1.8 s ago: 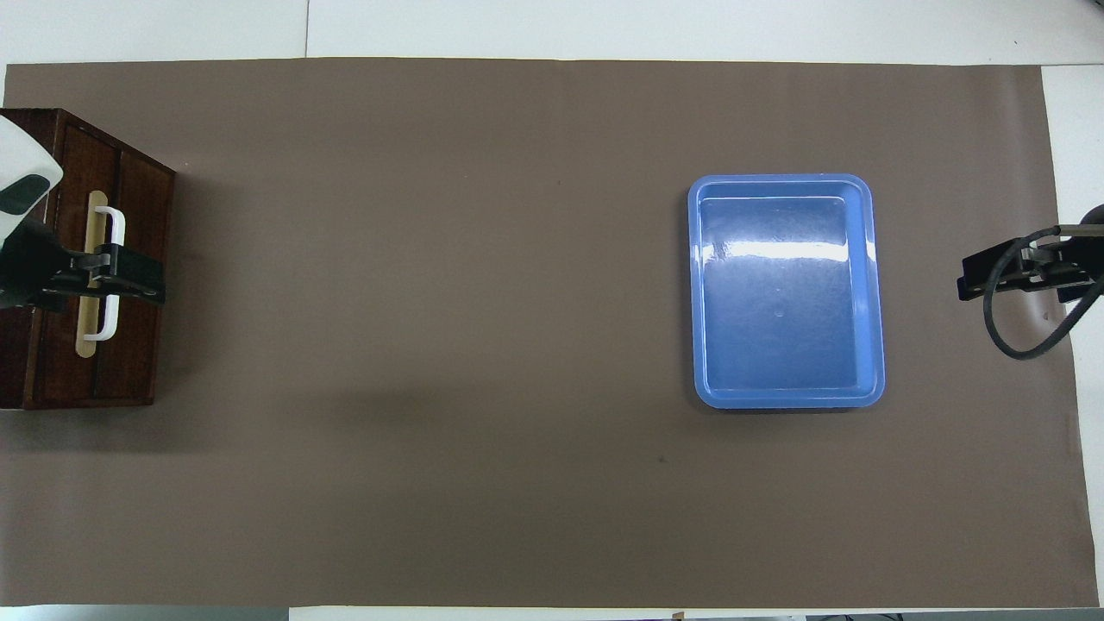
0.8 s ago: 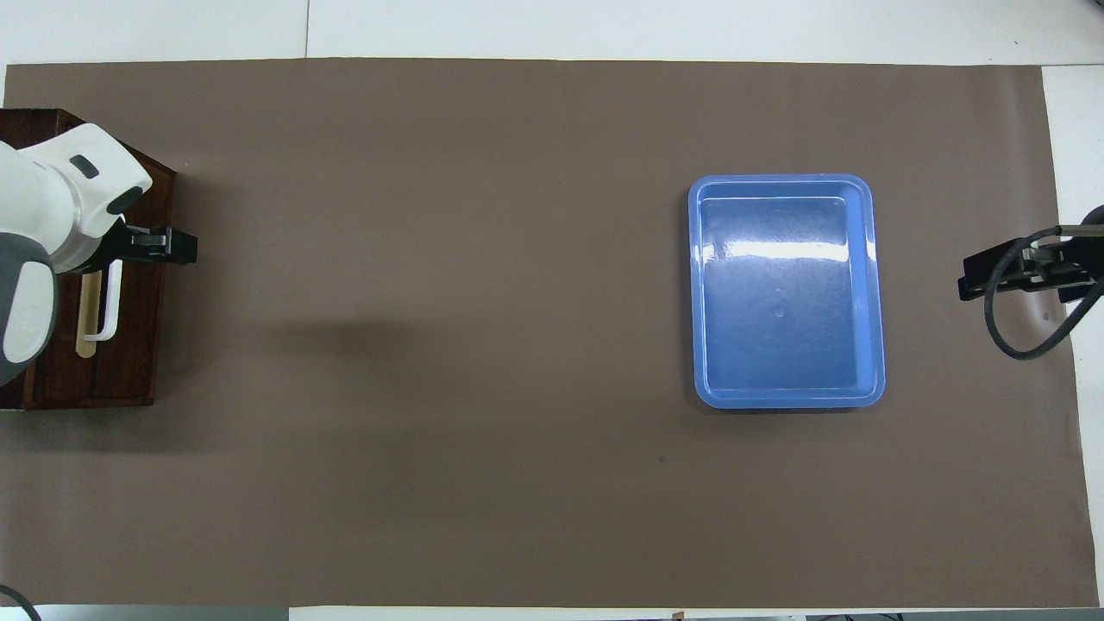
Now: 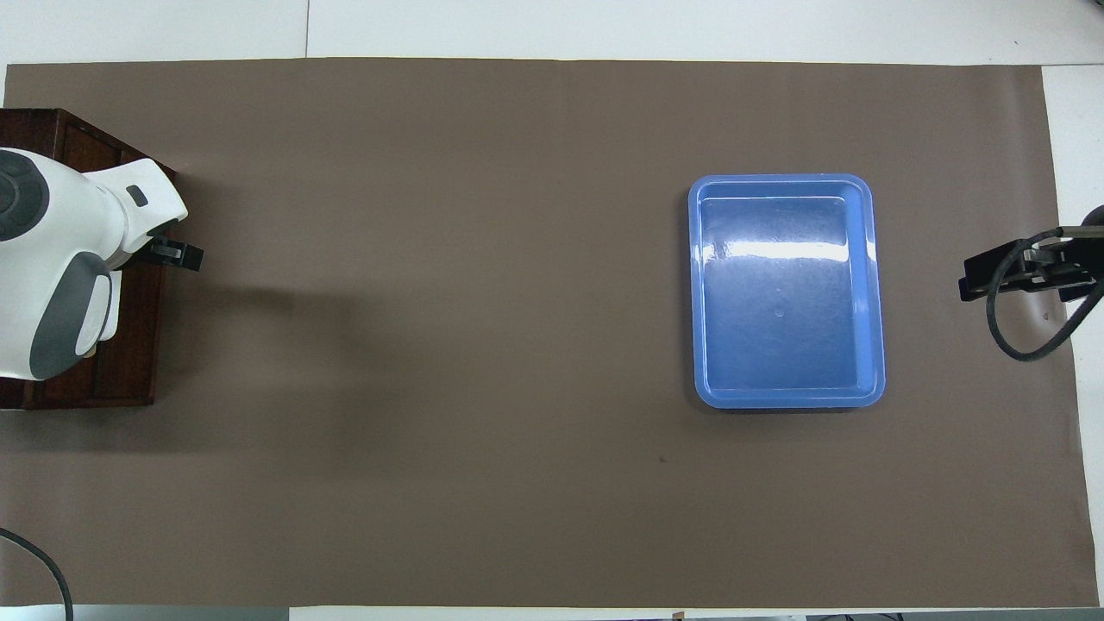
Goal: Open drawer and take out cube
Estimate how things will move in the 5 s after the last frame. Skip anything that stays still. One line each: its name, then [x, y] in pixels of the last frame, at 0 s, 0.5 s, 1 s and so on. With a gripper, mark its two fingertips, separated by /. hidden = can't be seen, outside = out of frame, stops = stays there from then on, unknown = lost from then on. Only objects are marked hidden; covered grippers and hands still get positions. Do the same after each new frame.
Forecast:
wooden drawer with white handle: [31, 269] [51, 269] [133, 271] stops
yellow cube: hidden hidden [136, 267] [137, 267] [138, 267] [142, 268] [141, 265] [138, 248] [294, 252] [458, 288] [485, 306]
robot's left gripper: [177, 256]/[99, 238] [211, 259]/[136, 244] [314, 263]/[242, 254] [290, 225]/[211, 230] [137, 195]/[54, 211] [167, 249]/[88, 262] [164, 264]/[117, 272] [141, 231]/[92, 244] [299, 226]/[271, 266] [456, 257]/[452, 306] [489, 276]/[490, 322]
robot's right gripper: [1063, 290]/[969, 289] [1064, 289]/[971, 292] [1065, 290]/[972, 293] [1068, 289]/[975, 292] [1073, 290]/[980, 292] [1088, 289]/[996, 295] [1087, 288]/[996, 296] [995, 310]/[908, 290] [806, 331]/[744, 279] [679, 357]/[642, 293] [627, 372]/[601, 304]

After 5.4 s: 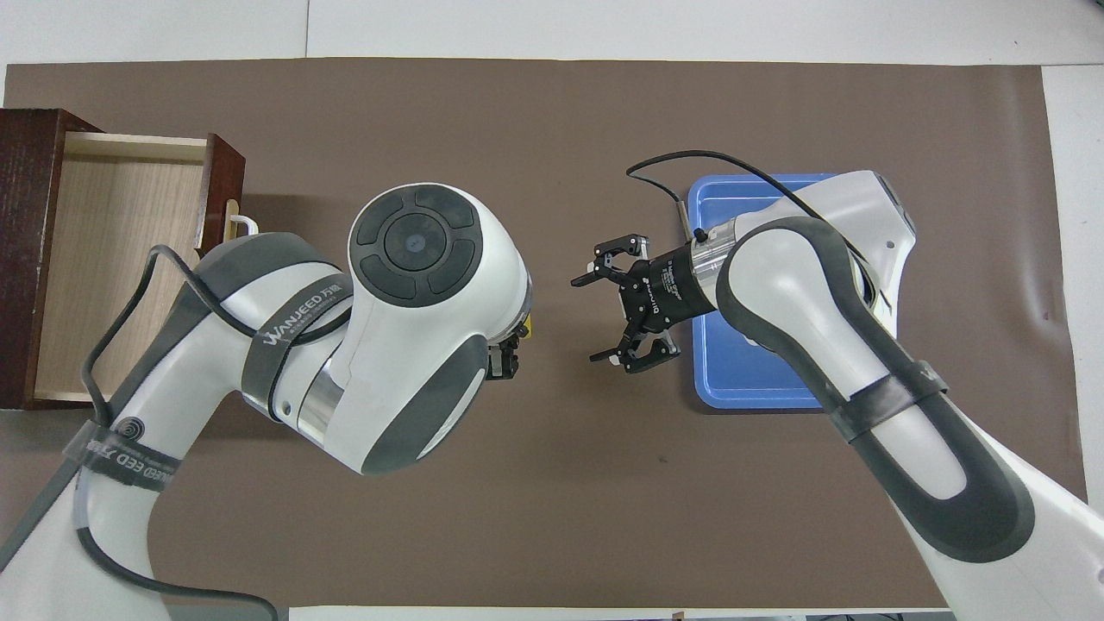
robot's right gripper: [594, 355]/[576, 287] [549, 358]/[533, 288] [538, 360]/[523, 290] [536, 355]/[524, 283] [528, 368]/[518, 295] [518, 376]/[511, 304] [521, 376]/[514, 304] [521, 376]/[514, 304] [515, 360]/[512, 305] [515, 351]/[512, 308] [515, 349]/[513, 306]

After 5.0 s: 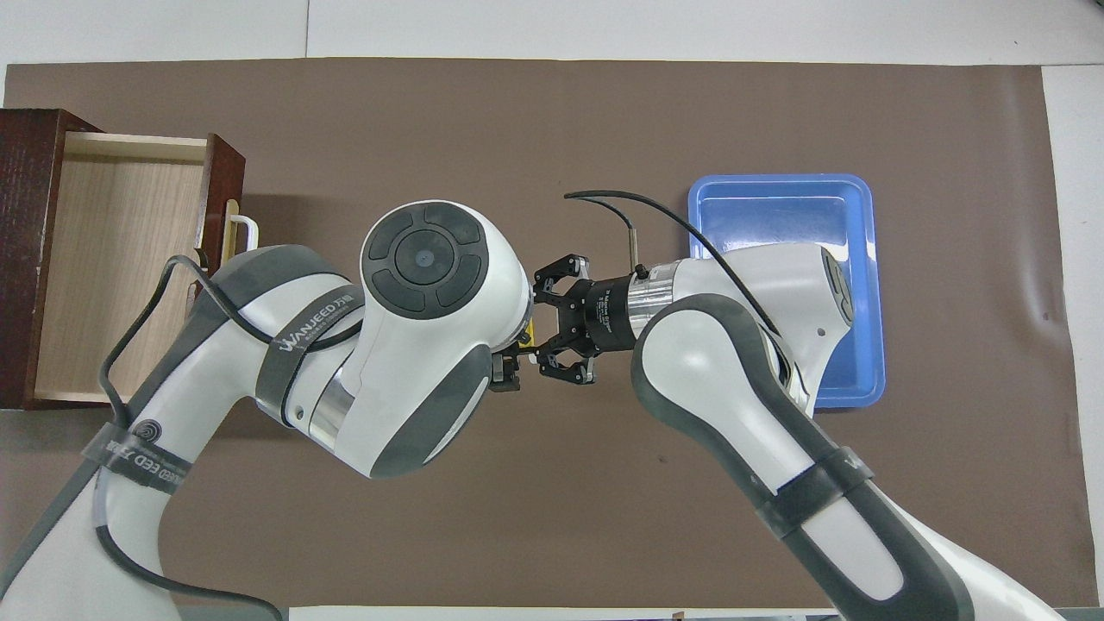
wooden drawer with white handle: [136, 271] [136, 271] [136, 271] [113, 271] [51, 269] [31, 269] stops
yellow cube: [512, 323] [521, 313] [613, 270] [723, 291] [752, 325] [751, 342] stops
robot's left gripper: [502, 283]/[508, 357] [409, 246]/[415, 321] [264, 226]/[262, 296] [197, 229]/[190, 298] [106, 232]/[97, 302] [94, 228]/[75, 297] [129, 248]/[61, 310] [156, 310]/[63, 339] [167, 321]/[74, 342] [157, 323]/[65, 342] [169, 330]/[77, 346]
robot's right gripper: [515, 348]/[513, 306] [525, 338]/[523, 295] [618, 293]/[618, 251] [723, 311]/[716, 271] [751, 343]/[742, 306] [752, 360]/[742, 324] [753, 363]/[744, 328] [753, 370]/[744, 332] [762, 377]/[748, 317] [769, 354]/[754, 289] [869, 315]/[828, 249]

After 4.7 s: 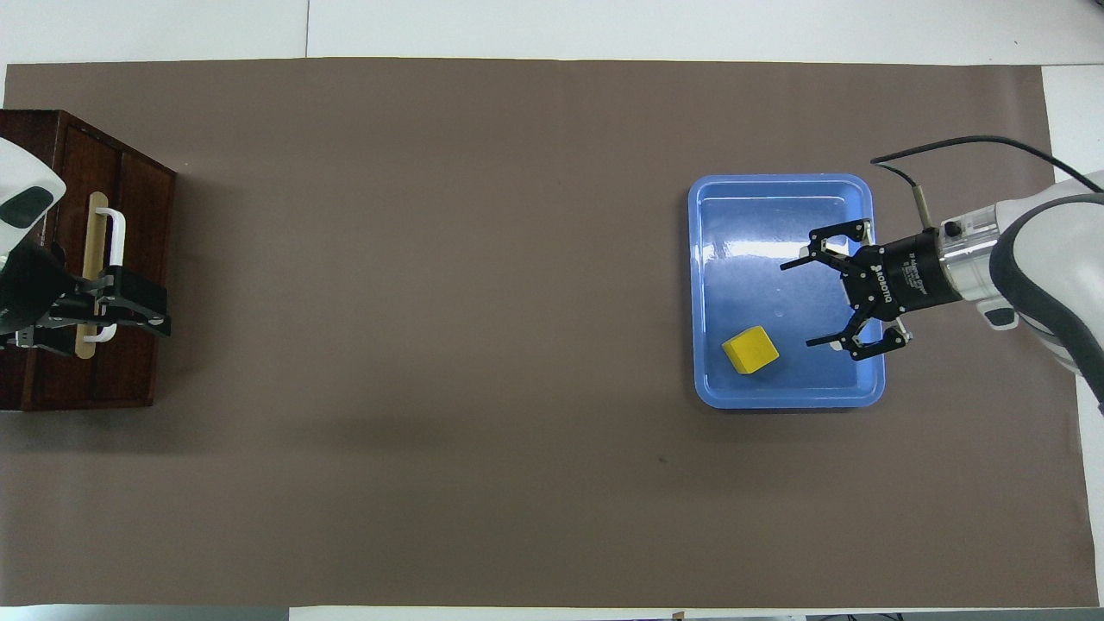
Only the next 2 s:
robot's left gripper: [159, 327]/[67, 345] [167, 329]/[75, 345] [169, 305]/[78, 313] stops
robot's right gripper: [804, 339]/[781, 270] [943, 292]/[878, 250] [1037, 244]/[953, 253] [1076, 266]/[983, 282] [1075, 285]/[985, 296]

